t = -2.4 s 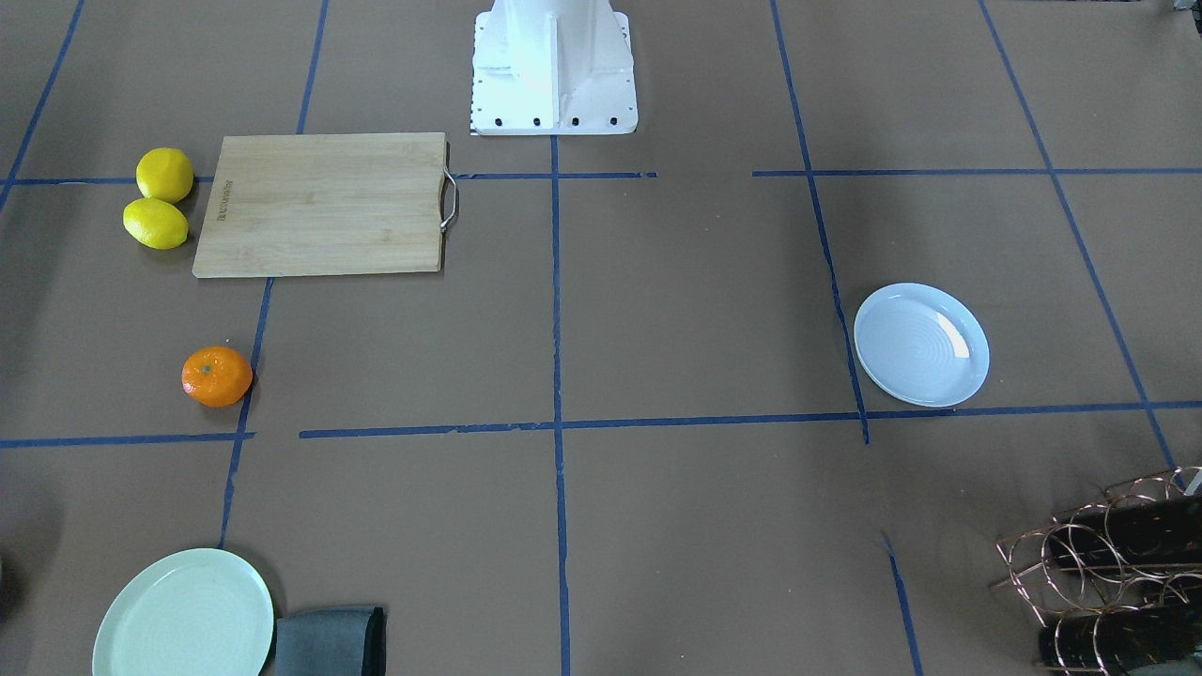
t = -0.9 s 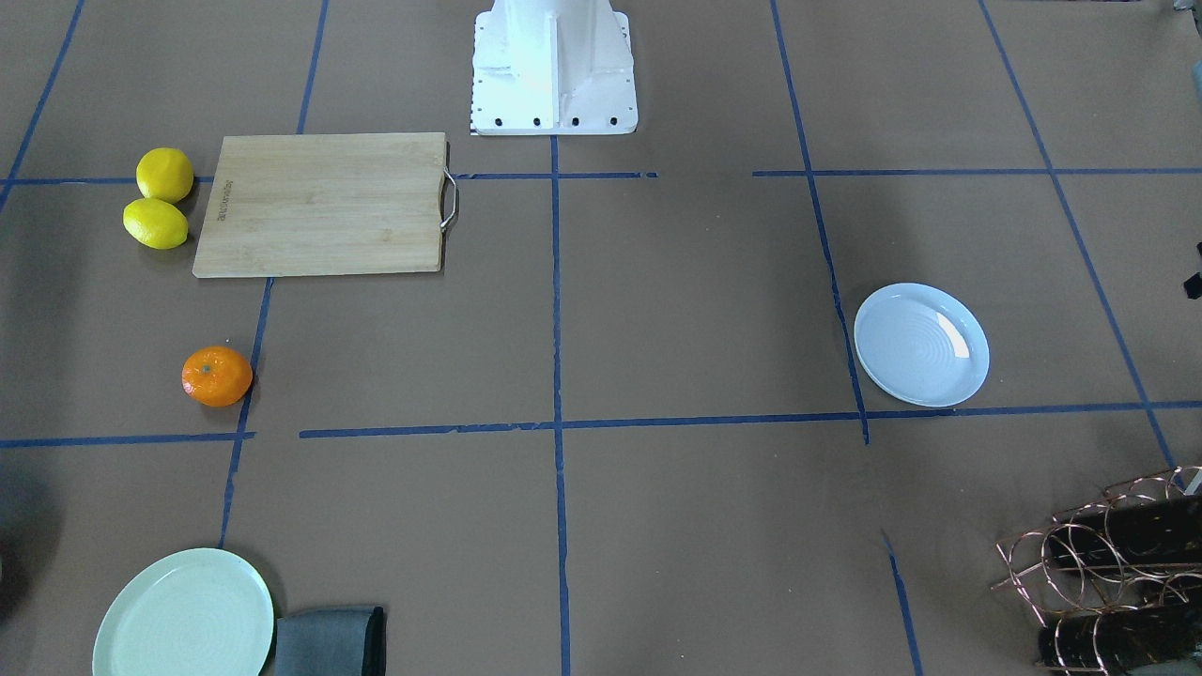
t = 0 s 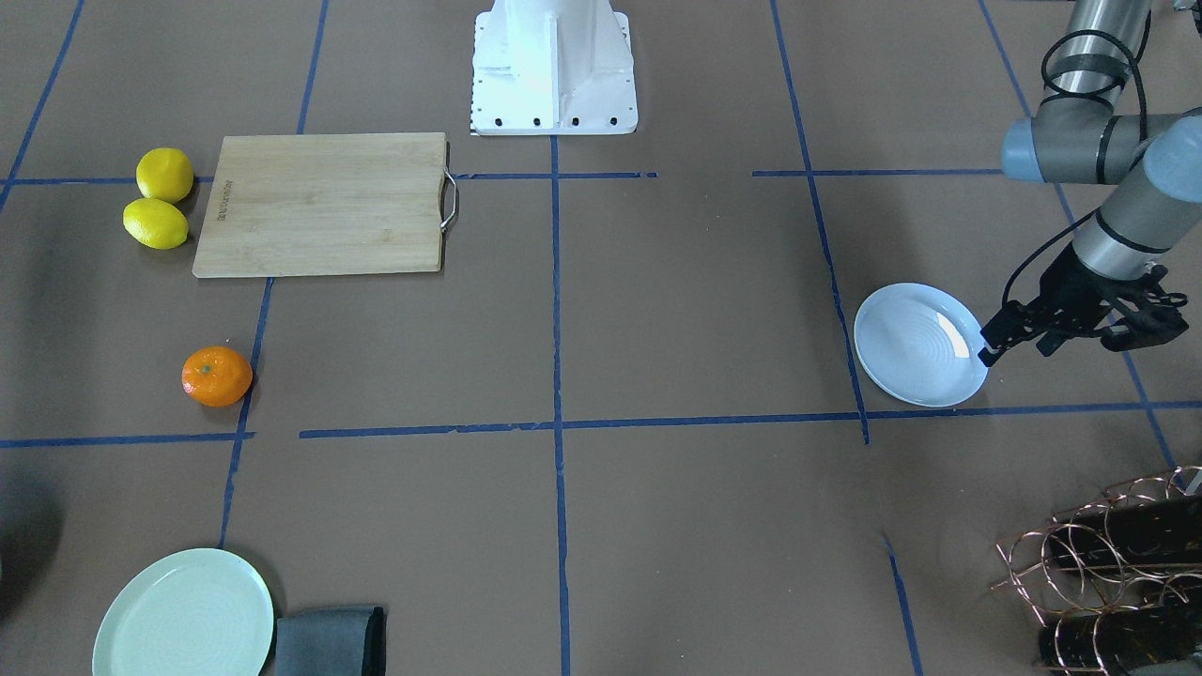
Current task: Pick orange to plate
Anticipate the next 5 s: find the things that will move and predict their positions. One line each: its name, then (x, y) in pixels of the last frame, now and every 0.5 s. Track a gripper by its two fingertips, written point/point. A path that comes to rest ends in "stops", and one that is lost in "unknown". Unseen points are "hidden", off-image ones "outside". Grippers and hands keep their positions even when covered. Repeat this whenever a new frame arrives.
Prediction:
light blue plate: (920, 344) (920, 344) (920, 344) (920, 344) (919, 345) (910, 351) (895, 362) (858, 373) (701, 384) (598, 390) (584, 388)
robot's left gripper: (1055, 353)/(999, 360) (996, 347)/(944, 358) (993, 345)/(942, 357) (995, 341)/(945, 353) (985, 342)/(953, 351) (968, 338)/(966, 338) (966, 322)/(964, 323) (940, 356)/(938, 357) (752, 368)/(750, 369) (644, 357)/(643, 357) (643, 349)/(626, 355)
robot's right gripper: outside outside outside outside outside outside outside outside outside (50, 372)/outside (106, 381)/(32, 378)

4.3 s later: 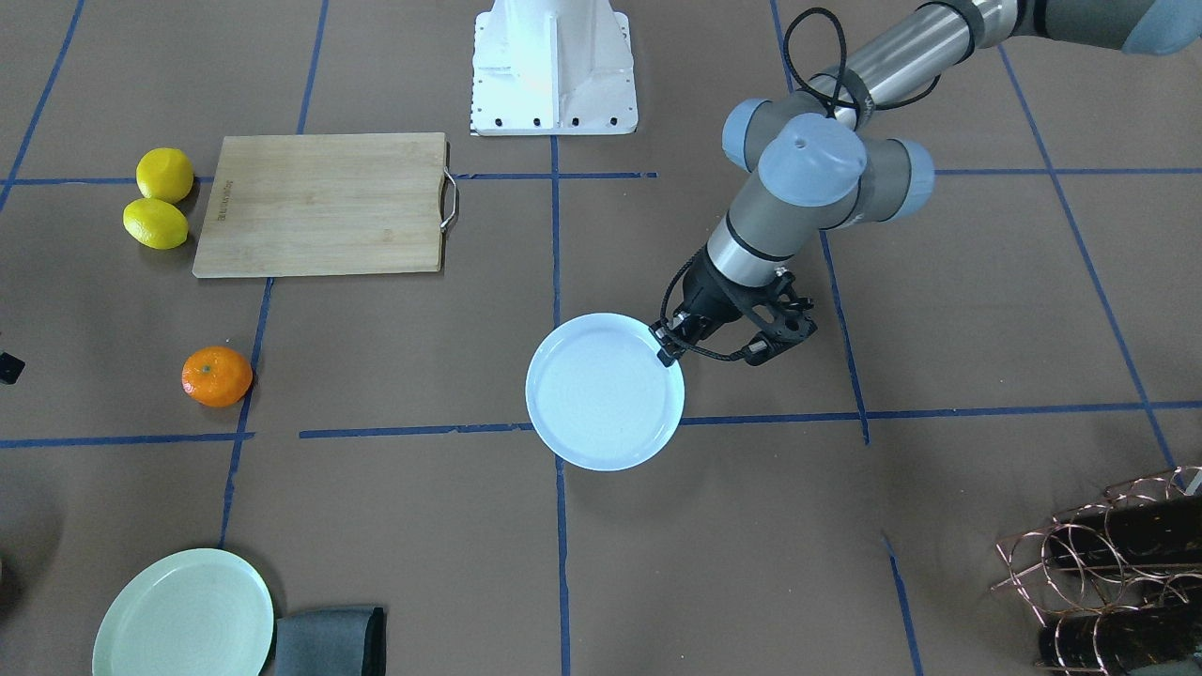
light blue plate: (603, 391) (589, 388) (575, 386) (565, 385) stops
orange: (216, 376) (216, 376) (216, 376) (216, 376) (216, 376) (216, 376) (216, 376) (217, 377) (225, 379) (284, 379) (410, 375)
robot's left gripper: (663, 360)/(661, 361) (636, 352)/(634, 353) (683, 349)/(639, 360) (762, 346)/(699, 356) (778, 350)/(714, 360) (784, 349)/(721, 360) (786, 349)/(722, 360) (787, 349)/(724, 361) (789, 350)/(726, 362) (794, 351)/(731, 363) (823, 353)/(759, 363)
robot's right gripper: (27, 373)/outside (89, 378)/(16, 376) (148, 388)/(72, 386) (218, 396)/(145, 398) (247, 389)/(176, 393) (240, 387)/(171, 388) (249, 383)/(181, 385) (251, 384)/(193, 386) (258, 384)/(202, 387) (322, 384)/(264, 388) (451, 380)/(391, 382)

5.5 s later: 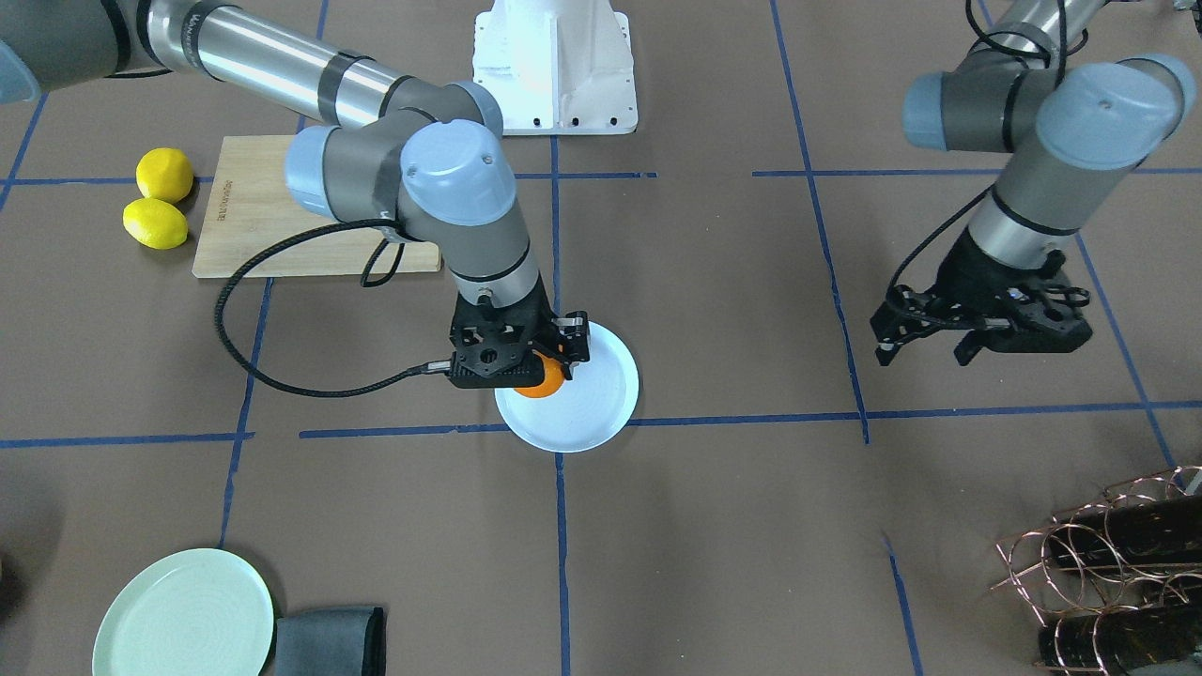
orange: (537, 370) (554, 365) (573, 371) (596, 389) (616, 404) stops
robot's left gripper: (955, 361)/(882, 361) (1060, 364)/(982, 358) (1082, 351)/(1005, 346) (1135, 355)/(1054, 353) outside/(1150, 349) outside outside outside outside stops
robot's right gripper: (568, 372)/(510, 374) (583, 368)/(528, 369) (594, 368)/(525, 368) (563, 380)/(488, 377) (406, 388)/(324, 390) (200, 403)/(109, 415) (22, 393)/outside outside outside outside outside

